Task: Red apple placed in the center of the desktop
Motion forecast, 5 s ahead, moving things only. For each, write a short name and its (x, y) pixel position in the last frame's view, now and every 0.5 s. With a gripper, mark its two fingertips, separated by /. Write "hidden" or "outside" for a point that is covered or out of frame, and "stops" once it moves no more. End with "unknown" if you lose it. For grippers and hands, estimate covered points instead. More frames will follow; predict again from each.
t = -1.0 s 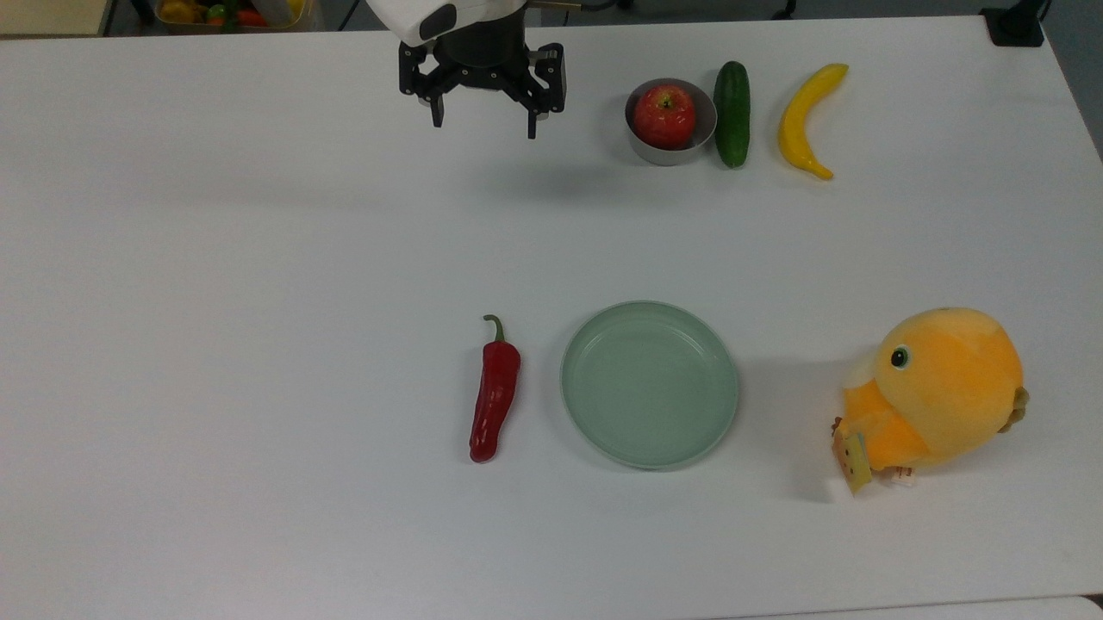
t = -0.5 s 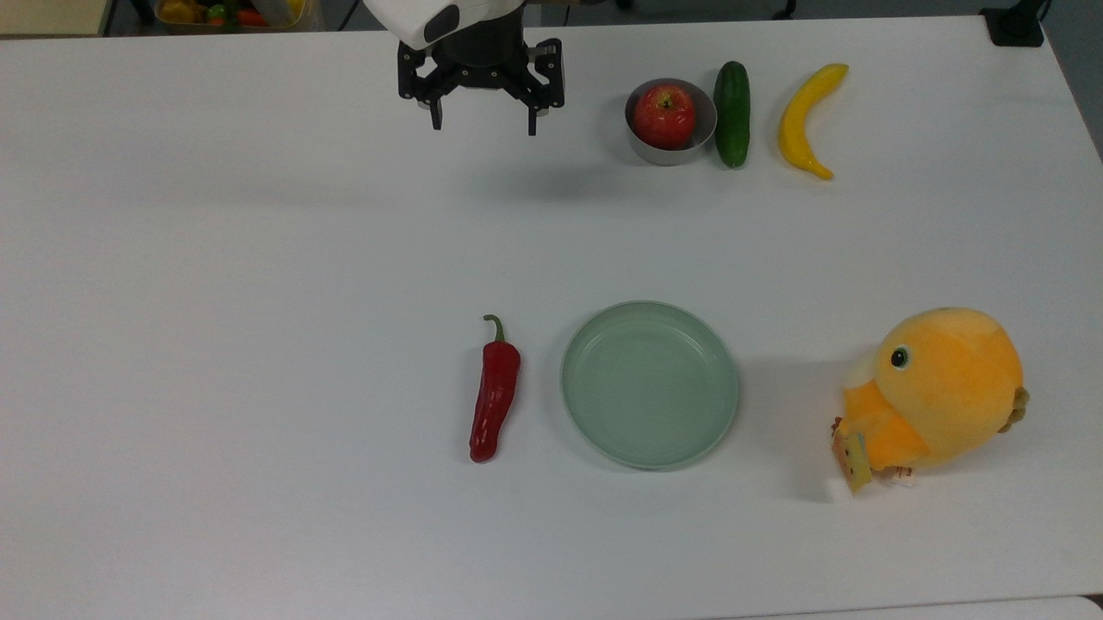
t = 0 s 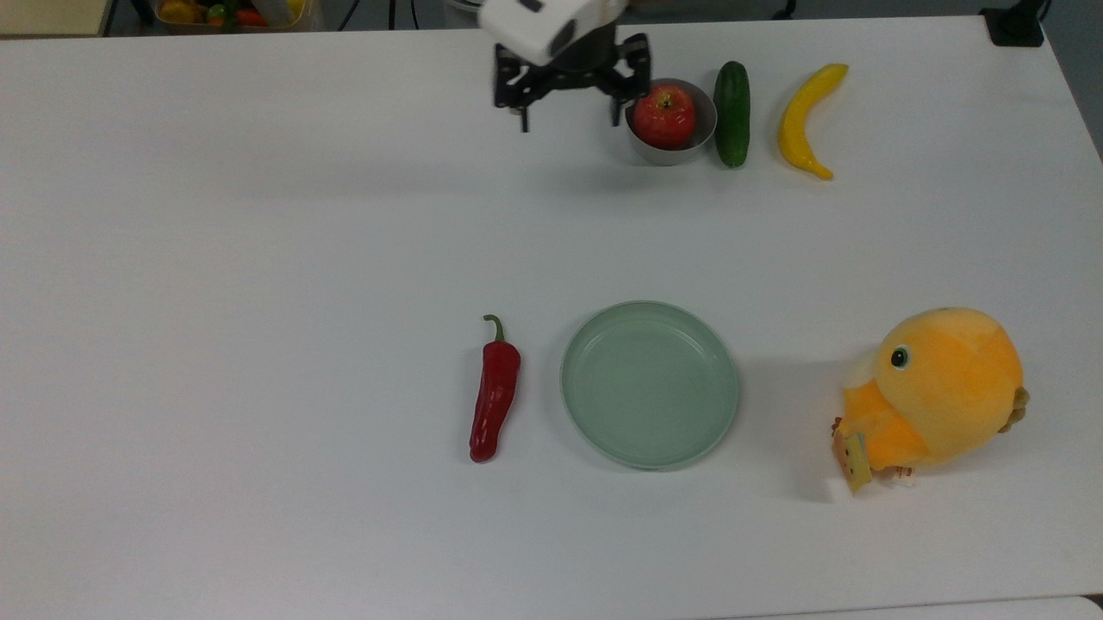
red apple: (665, 117) (665, 117) (666, 117) (672, 119) (669, 119) (696, 104) (644, 125) (489, 209) (428, 259) (412, 273) (419, 268)
gripper: (530, 124)/(613, 118) (628, 107)/(699, 89) (645, 113)/(706, 91) (651, 120)/(705, 99) (654, 124)/(694, 108) (681, 108)/(722, 91) (659, 102)/(708, 90) (469, 199)/(524, 201) (396, 255)/(447, 261) (377, 249)/(451, 259) (374, 243)/(450, 256)

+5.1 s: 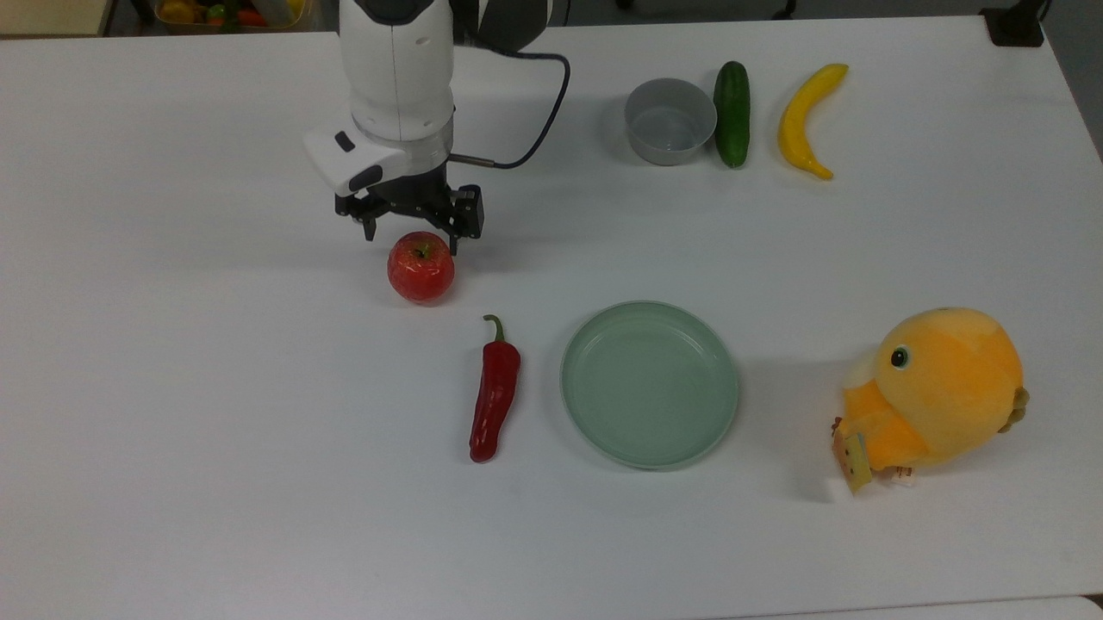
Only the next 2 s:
gripper: (375, 237)/(451, 250) (418, 170)/(500, 182) (494, 111)/(581, 120) (465, 101)/(552, 112) (453, 96)/(540, 108)

